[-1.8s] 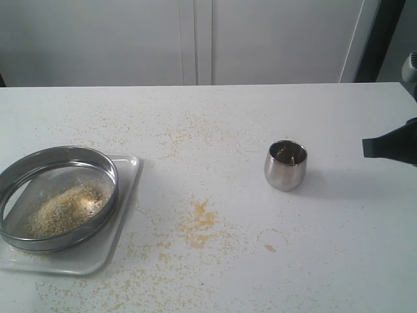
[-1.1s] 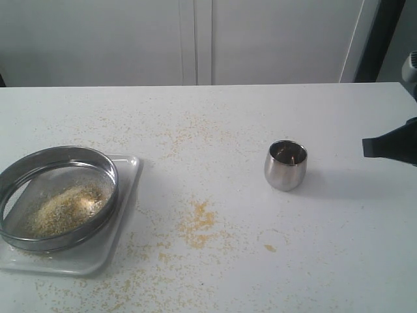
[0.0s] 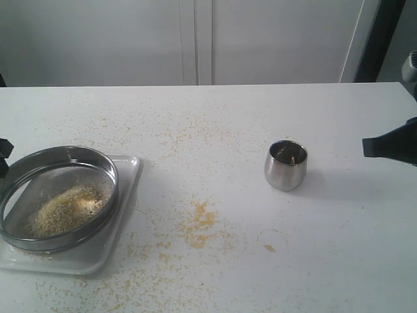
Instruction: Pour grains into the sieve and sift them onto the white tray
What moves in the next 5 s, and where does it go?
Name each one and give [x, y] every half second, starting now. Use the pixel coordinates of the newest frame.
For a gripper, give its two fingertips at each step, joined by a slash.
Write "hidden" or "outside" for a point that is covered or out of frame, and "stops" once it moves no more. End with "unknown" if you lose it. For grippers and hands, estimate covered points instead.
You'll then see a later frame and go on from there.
round metal sieve: [57, 198] [57, 198] [57, 198] [57, 195] [59, 189] [56, 185] [52, 191] [51, 181] [52, 173] [56, 178] [56, 183]
robot's left gripper: outside/[20, 133] [2, 137]/[34, 139] [14, 149]/[39, 151] [24, 148]/[33, 149] [21, 144]/[27, 144] [13, 150]/[19, 150] [11, 155]/[17, 155] [13, 148]/[19, 147] [9, 138]/[15, 138] [11, 134]/[17, 133] [10, 134]/[16, 132]

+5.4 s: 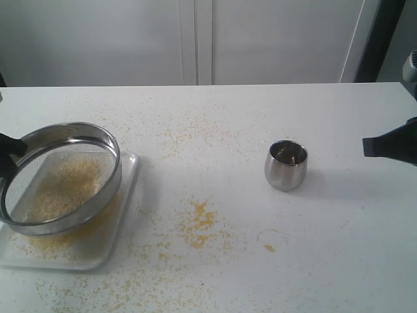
round metal sieve: [59, 179] [61, 166] [59, 179] [60, 166] [61, 177] [63, 166] [61, 167] [59, 169] [57, 170] [46, 157] [51, 166]
robot's left gripper: [18, 135]/[24, 135] [18, 132]/[24, 131] [17, 131]/[23, 132] [16, 130]/[22, 130] [21, 126]/[27, 127] [20, 124]/[26, 124] [20, 125]/[26, 125] [19, 125]/[25, 124] [12, 126]/[18, 126] [0, 124]/[6, 123] [7, 129]/[13, 128]

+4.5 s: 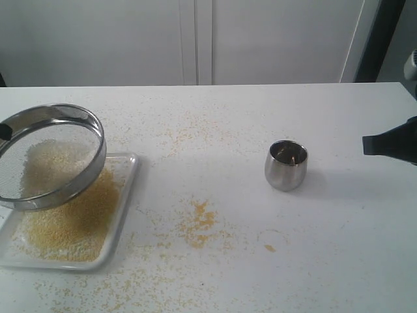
round metal sieve: [46, 157] [51, 166] [57, 175] [63, 183] [58, 169] [54, 154] [50, 152] [58, 186] [52, 155] [57, 169] [67, 168]
robot's left gripper: [0, 124]/[6, 123] [7, 129]/[13, 128] outside/[3, 147] [19, 141]/[25, 141] [7, 130]/[14, 129] [10, 127]/[16, 127] [5, 124]/[11, 123] [16, 136]/[22, 136] [10, 130]/[16, 128] [20, 130]/[26, 130] [13, 128]/[19, 127]

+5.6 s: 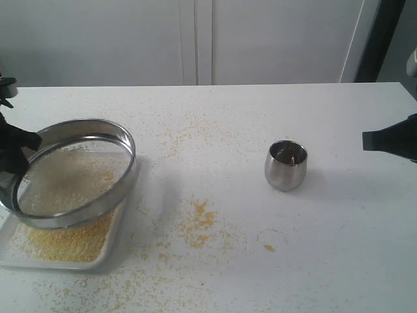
round metal sieve: [71, 173] [60, 164] [41, 162] [50, 190] [51, 185] [52, 178] [50, 179] [47, 184] [54, 169] [54, 167] [49, 166]
robot's left gripper: [30, 131]/[35, 131] [19, 128]/[25, 128] outside/[5, 124] [14, 133]/[20, 134] [12, 130]/[18, 131] [9, 131]/[15, 130] [20, 137]/[26, 137] [8, 128]/[15, 126] [13, 131]/[19, 132] [7, 127]/[13, 125] [8, 127]/[14, 128]

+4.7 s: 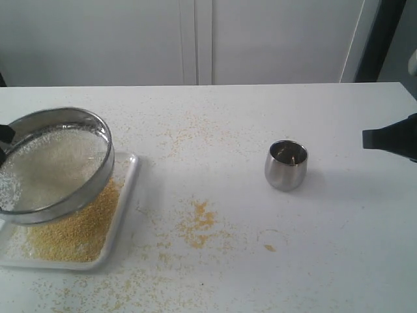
round metal sieve: [48, 166] [49, 167] [51, 171] [56, 170] [89, 156] [156, 161] [173, 172] [191, 184] [198, 189] stops
robot's left gripper: [6, 123]/[12, 123] [1, 132]/[8, 131] [9, 130]/[15, 131] [12, 121]/[18, 121] [51, 102]/[57, 103] [137, 101]/[142, 102] [164, 115]/[169, 116] [177, 128]/[182, 129] [182, 136]/[187, 137] [167, 123]/[204, 128] [163, 99]/[165, 100]

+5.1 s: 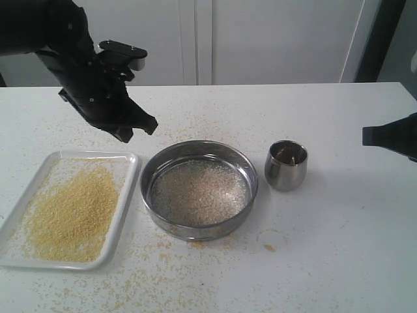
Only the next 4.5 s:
robot's left gripper: [154, 95]/[156, 95] [117, 108]/[119, 108] [92, 142]/[94, 142] [76, 186]/[78, 187] [11, 148]/[14, 149] outside outside outside outside outside

